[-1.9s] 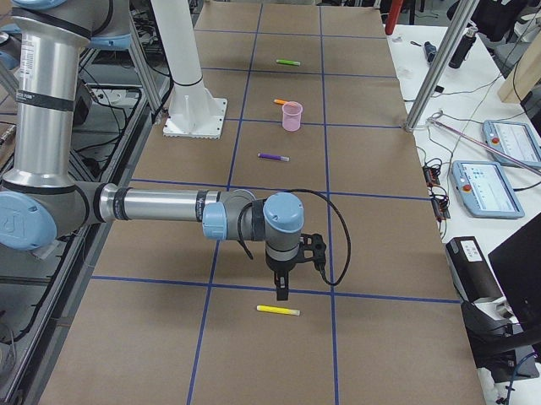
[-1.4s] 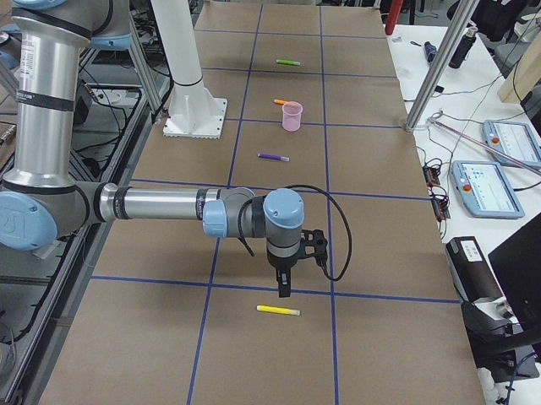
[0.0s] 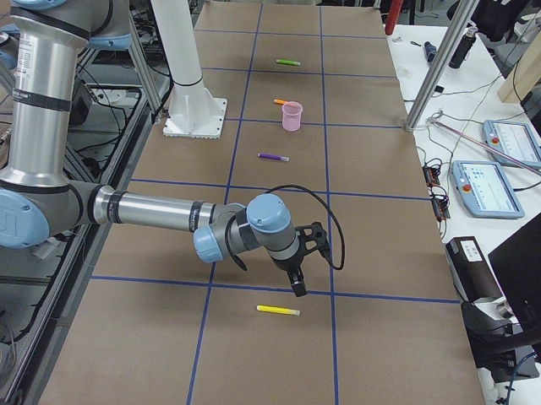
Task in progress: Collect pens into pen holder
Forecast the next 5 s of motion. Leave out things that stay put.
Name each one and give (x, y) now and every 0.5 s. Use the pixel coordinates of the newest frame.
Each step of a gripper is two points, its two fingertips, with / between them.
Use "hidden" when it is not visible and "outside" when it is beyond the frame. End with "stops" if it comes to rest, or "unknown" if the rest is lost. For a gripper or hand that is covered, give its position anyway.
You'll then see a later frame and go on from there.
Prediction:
yellow pen: (278, 311) (278, 311) (278, 311) (278, 311) (278, 311) (278, 310) (279, 308) (299, 257) (327, 188) (321, 141) (311, 118)
robot's right gripper: (295, 261)/(303, 289) (296, 285)/(298, 315) (296, 295)/(296, 323) (294, 298)/(293, 322) (291, 302)/(290, 321) (293, 304)/(292, 318) (295, 306)/(295, 311) (313, 275)/(313, 280) (343, 189)/(345, 193) (334, 128)/(336, 132) (320, 99)/(321, 102)

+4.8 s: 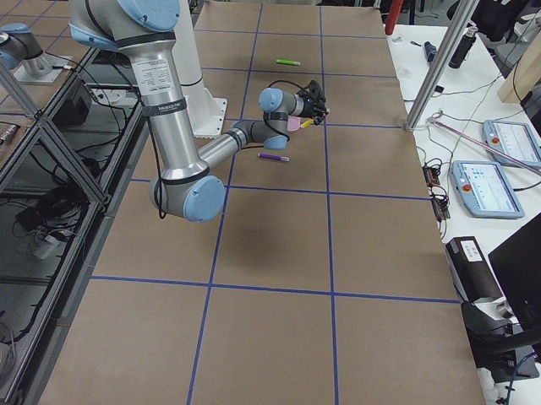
yellow pen: (314, 119) (307, 117) (299, 115) (293, 114) (293, 114) hidden hidden hidden hidden hidden (293, 114)
robot's left gripper: outside outside outside outside outside (313, 7)/(307, 12) (309, 26)/(304, 32) (301, 46)/(298, 54) (302, 57)/(298, 64) (301, 60)/(298, 66) (298, 60)/(295, 64)
robot's right gripper: (325, 110)/(327, 113) (314, 92)/(316, 95) (303, 92)/(305, 94) (298, 87)/(303, 97) (304, 77)/(310, 91) (319, 94)/(324, 110) (338, 109)/(341, 127) (344, 135)/(351, 156) (343, 145)/(352, 166) stops

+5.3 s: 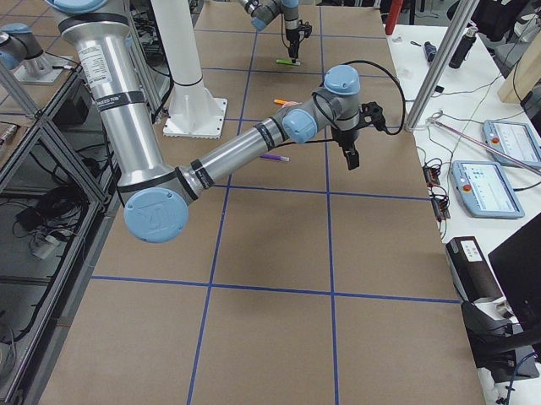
green pen: (288, 62) (288, 62) (289, 62) (291, 61) (297, 64) (303, 67) hidden hidden hidden hidden hidden
robot's left gripper: (296, 61)/(294, 65) (295, 64)/(293, 67) (295, 65)/(294, 67) (297, 63)/(296, 64) (311, 63)/(310, 64) (313, 65)/(311, 65) (307, 77)/(304, 78) (309, 92)/(307, 93) (308, 95)/(302, 97) (309, 90)/(295, 94) (308, 84)/(294, 90)

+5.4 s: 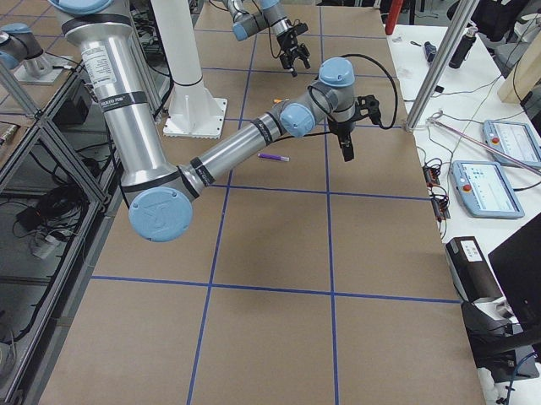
purple pen: (274, 157) (274, 157) (274, 157) (274, 157) (274, 157) (274, 157) (274, 157) (283, 147) (291, 137) (300, 127) (299, 118)
robot's left gripper: (309, 67)/(297, 75) (311, 41)/(302, 49) (315, 31)/(307, 38) (314, 28)/(306, 36) (315, 27)/(307, 35) (316, 26)/(308, 34) (316, 26)/(309, 34) (316, 26)/(309, 34) (316, 26)/(308, 35) (313, 32)/(305, 41) (312, 35)/(304, 44)
robot's right gripper: (340, 137)/(347, 159) (328, 128)/(329, 149) (311, 128)/(308, 146) (293, 135)/(288, 151) (284, 146)/(281, 158) (281, 153)/(279, 161) (279, 157)/(278, 162) (279, 158)/(278, 160) (287, 153)/(286, 155) (305, 124)/(305, 127) (305, 102)/(305, 105)

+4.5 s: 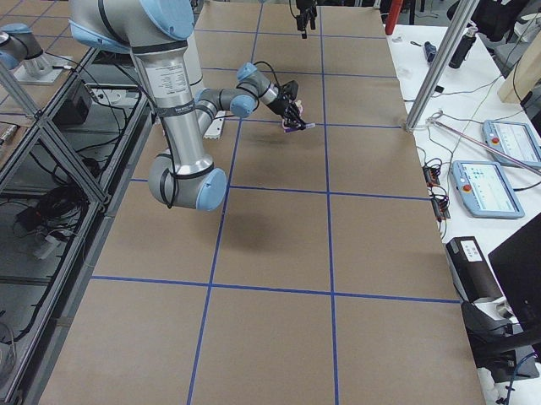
purple pen: (300, 127) (299, 118) (299, 109) (299, 104) (299, 103) (299, 102) (300, 103) (298, 107) (293, 114) stops
robot's left gripper: (313, 32)/(305, 40) (312, 35)/(304, 44) (311, 36)/(303, 44) (311, 36)/(303, 44) (311, 36)/(303, 44) (312, 36)/(303, 44) (312, 37)/(304, 45) (312, 37)/(304, 45) (312, 37)/(304, 45) (311, 38)/(303, 47) (303, 51)/(295, 59)
robot's right gripper: (305, 125)/(305, 127) (305, 102)/(305, 105) (302, 102)/(302, 105) (302, 103)/(302, 105) (303, 96)/(302, 98) (303, 99)/(303, 101) (304, 100)/(303, 103) (304, 101)/(304, 103) (303, 96)/(303, 103) (308, 87)/(309, 99) (323, 101)/(324, 114)

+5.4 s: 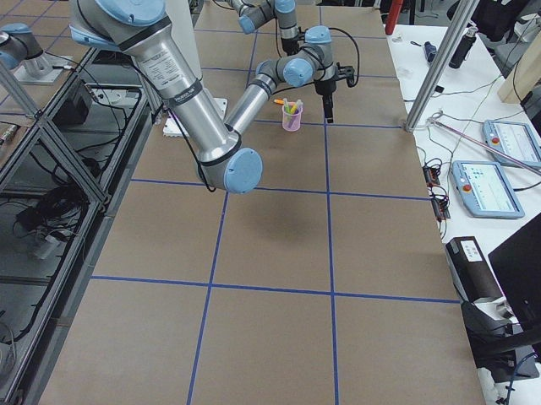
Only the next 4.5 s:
orange pen: (287, 103) hidden hidden hidden hidden hidden hidden hidden hidden (302, 92)
robot's left gripper: (297, 72)/(292, 82) (303, 93)/(299, 103) (302, 100)/(300, 106) (300, 103)/(298, 107) (297, 105)/(295, 109) (296, 105)/(294, 109) (295, 106)/(295, 107) (300, 98)/(299, 99) (306, 92)/(304, 93) (312, 92)/(310, 92)
robot's right gripper: (331, 109)/(332, 124) (336, 116)/(340, 133) stops

